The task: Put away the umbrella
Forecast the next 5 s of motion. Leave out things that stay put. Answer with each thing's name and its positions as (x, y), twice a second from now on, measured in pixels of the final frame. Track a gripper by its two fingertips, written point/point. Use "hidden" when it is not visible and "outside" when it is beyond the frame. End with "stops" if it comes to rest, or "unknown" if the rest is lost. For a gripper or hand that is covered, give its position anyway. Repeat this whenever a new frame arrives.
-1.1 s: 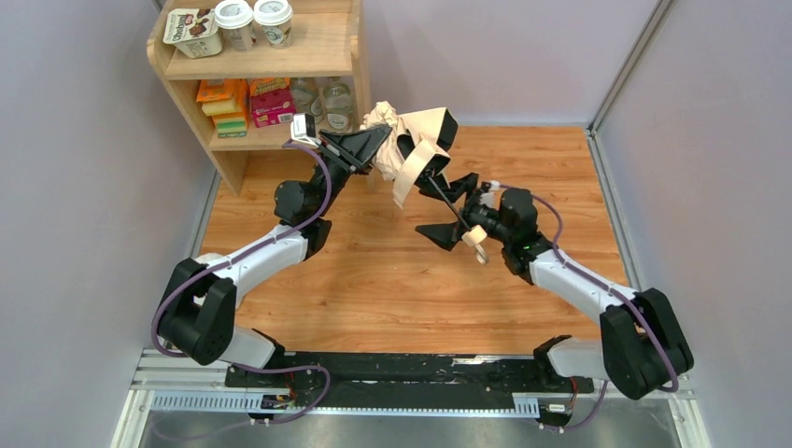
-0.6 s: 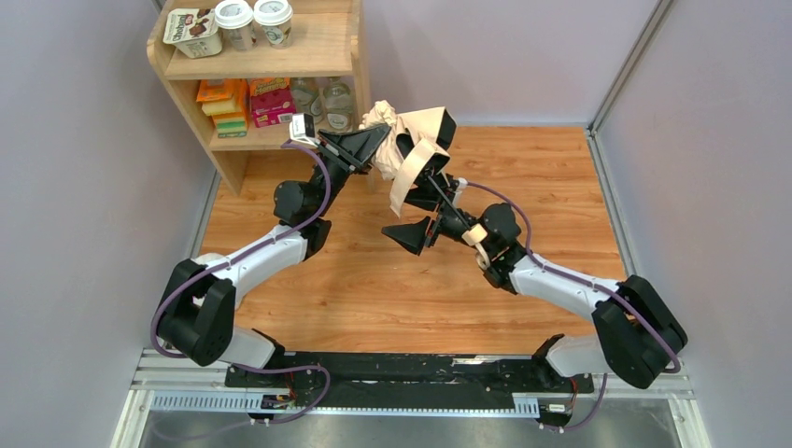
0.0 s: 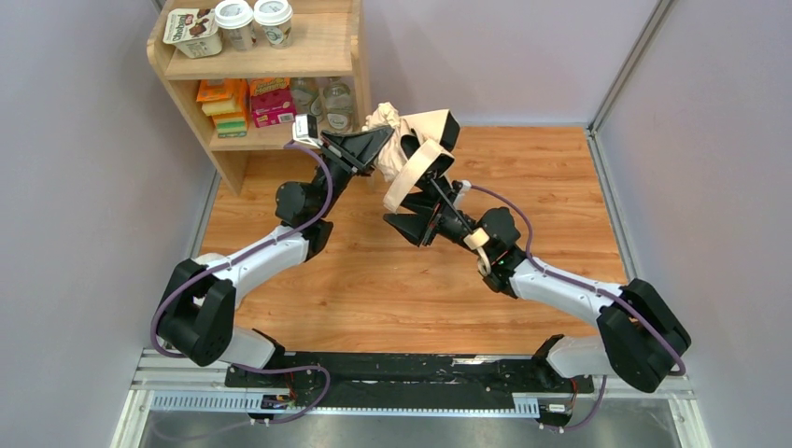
beige and black umbrella: (415, 155) (429, 166) (439, 190) (431, 196) (425, 195) (421, 196) (412, 209) (409, 222) (407, 235) (403, 253) (400, 267)
robot's left gripper: (395, 127)/(391, 126) (407, 136)/(403, 134) (424, 166)/(420, 162) (405, 176)/(401, 172) (397, 175)/(394, 172) (396, 176)/(394, 173) (388, 192)/(388, 189) (390, 208)/(392, 203) (390, 218)/(394, 213) (386, 239)/(391, 234) (384, 252)/(389, 247)
robot's right gripper: (392, 196)/(385, 213) (380, 194)/(380, 195) (419, 161)/(419, 161) (449, 179)/(449, 179) (461, 177)/(461, 177) (458, 182)/(458, 182) (432, 183)/(433, 183) (418, 216)/(418, 217) (410, 221)/(410, 222) (405, 239)/(406, 239) (392, 251)/(392, 251)

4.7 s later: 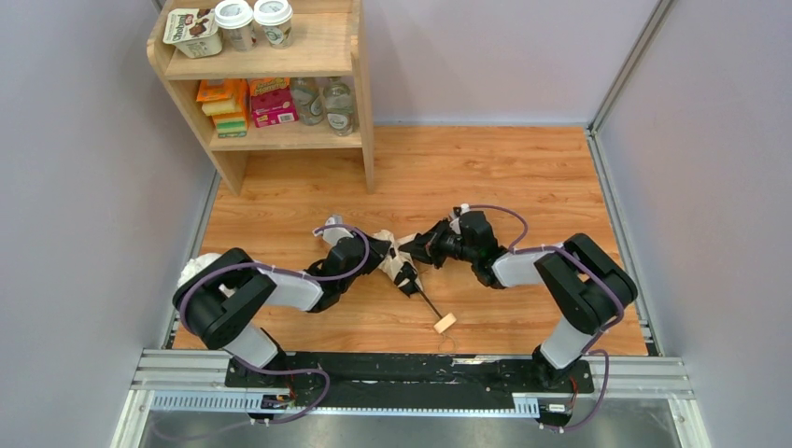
beige and black umbrella: (401, 265) (400, 269) (400, 269) (399, 271) (396, 272) (398, 273) (405, 222) (406, 267) (412, 263) (399, 268) (398, 270)
robot's left gripper: (384, 248)/(390, 243) (384, 252)/(390, 246) (382, 253)/(387, 248) (385, 254)/(390, 249) (383, 255)/(387, 250) (384, 261)/(387, 255) (396, 205)/(402, 207) (401, 250)/(408, 258) (408, 242)/(416, 246) (394, 246)/(407, 245) (356, 209)/(382, 212)
robot's right gripper: (398, 246)/(398, 247) (389, 253)/(389, 253) (387, 257)/(388, 257) (386, 272)/(386, 272) (377, 274)/(377, 274) (384, 285)/(400, 279) (456, 226)/(488, 229) (471, 230)/(503, 235) (464, 246)/(495, 250) (459, 254)/(489, 258) (479, 233)/(515, 237)

